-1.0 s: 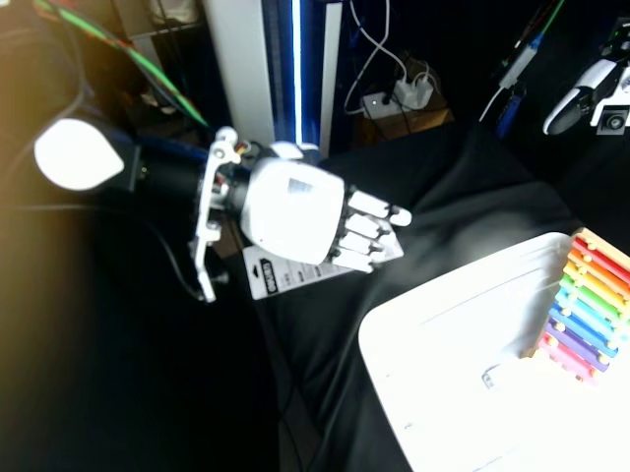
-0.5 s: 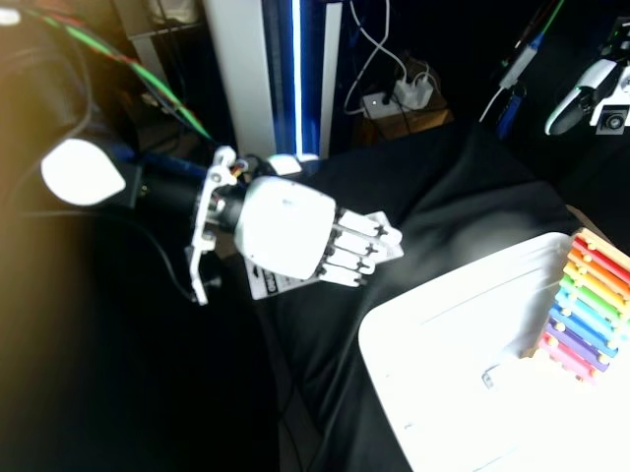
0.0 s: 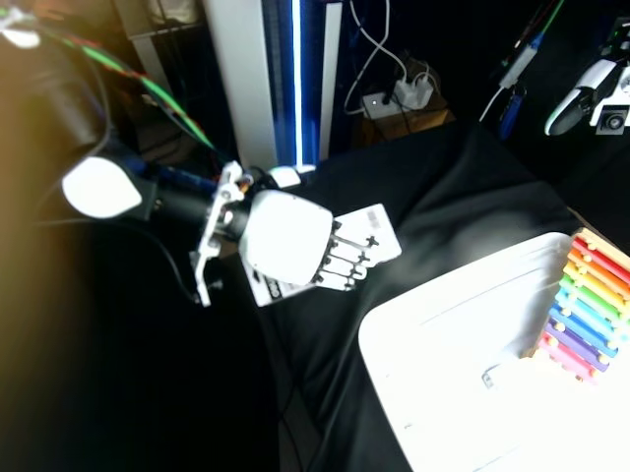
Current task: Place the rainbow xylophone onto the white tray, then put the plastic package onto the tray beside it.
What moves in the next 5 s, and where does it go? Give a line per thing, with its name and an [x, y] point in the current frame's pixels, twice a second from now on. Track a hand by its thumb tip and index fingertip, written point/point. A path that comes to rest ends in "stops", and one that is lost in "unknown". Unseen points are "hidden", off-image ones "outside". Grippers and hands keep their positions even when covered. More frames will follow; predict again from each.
plastic blister package: [320, 255] [318, 248] [318, 248] [322, 245] [329, 239] [326, 235] [323, 231] [320, 229] [317, 228] [317, 234] [330, 242]
left robot hand: [314, 169]/[377, 258] [313, 178]/[387, 257] [312, 179]/[388, 256] [314, 190]/[386, 249] [317, 210]/[382, 237] [321, 214]/[377, 230] [323, 215]/[368, 230] [322, 214]/[363, 227] [321, 213]/[357, 225] [320, 214]/[351, 233] [336, 213]/[375, 227]

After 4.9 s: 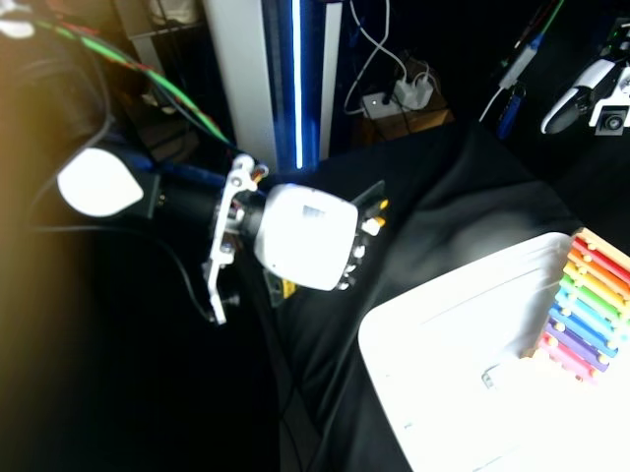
plastic blister package: [329, 243] [344, 239] [377, 243] [430, 272] [471, 296] [499, 298] [494, 301] [482, 312] [474, 324] stops
left robot hand: [335, 213]/[373, 228] [350, 205]/[389, 216] [390, 199]/[431, 204] [448, 228]/[487, 234] [495, 256]/[539, 261] [528, 261]/[570, 268] [522, 264]/[562, 274] [503, 265]/[545, 284] [480, 259]/[537, 300] [472, 243]/[546, 292] [437, 181]/[600, 244]

